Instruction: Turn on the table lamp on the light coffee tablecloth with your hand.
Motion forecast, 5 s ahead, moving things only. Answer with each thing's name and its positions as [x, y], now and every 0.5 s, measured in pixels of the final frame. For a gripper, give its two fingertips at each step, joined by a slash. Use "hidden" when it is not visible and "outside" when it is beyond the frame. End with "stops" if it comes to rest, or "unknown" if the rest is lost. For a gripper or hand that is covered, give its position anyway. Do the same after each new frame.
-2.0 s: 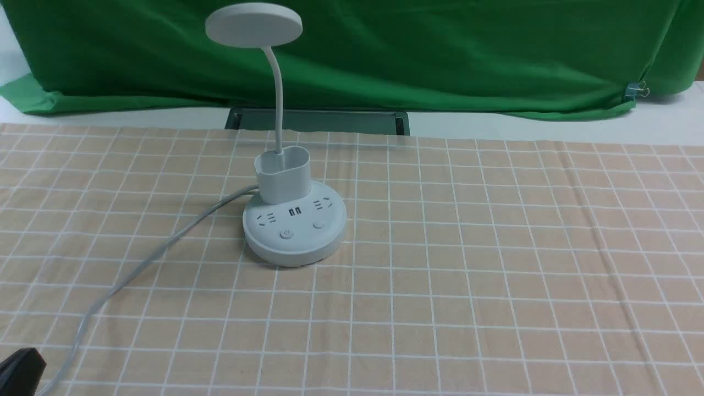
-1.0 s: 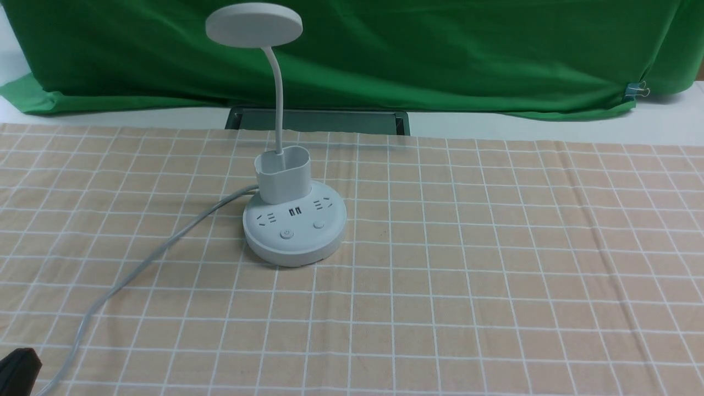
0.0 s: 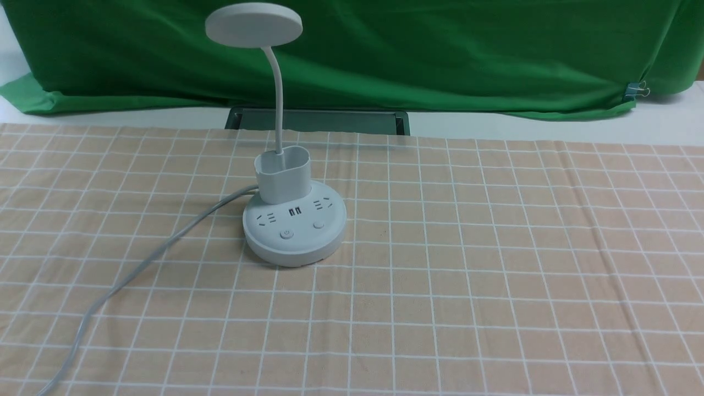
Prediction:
robot's left gripper: outside outside [194, 265]/[195, 265] [336, 250]/[336, 250] [334, 222]/[334, 222] [340, 223]/[340, 223] [339, 222]/[339, 222] [330, 220]/[330, 220] [331, 221]/[331, 221] [334, 220]/[334, 220] [339, 222]/[339, 222]

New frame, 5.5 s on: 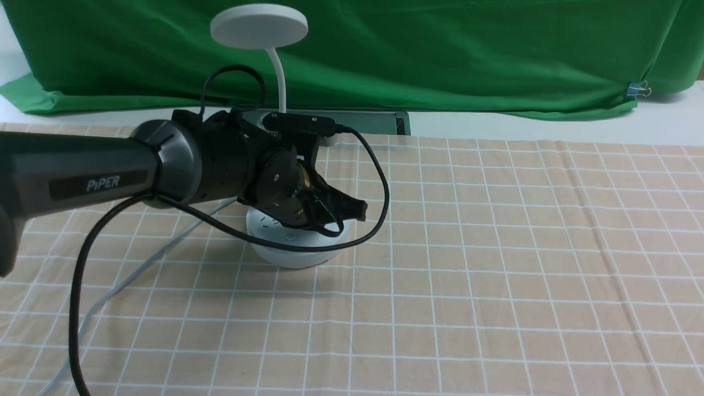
robot's left gripper: [339, 223]/[339, 223] [341, 225]/[341, 225] [337, 196]/[337, 196] [338, 295]/[339, 295] [238, 180]/[239, 180] [144, 153]/[144, 153] [149, 175]/[149, 175] [2, 282]/[2, 282] [11, 351]/[12, 351] stops

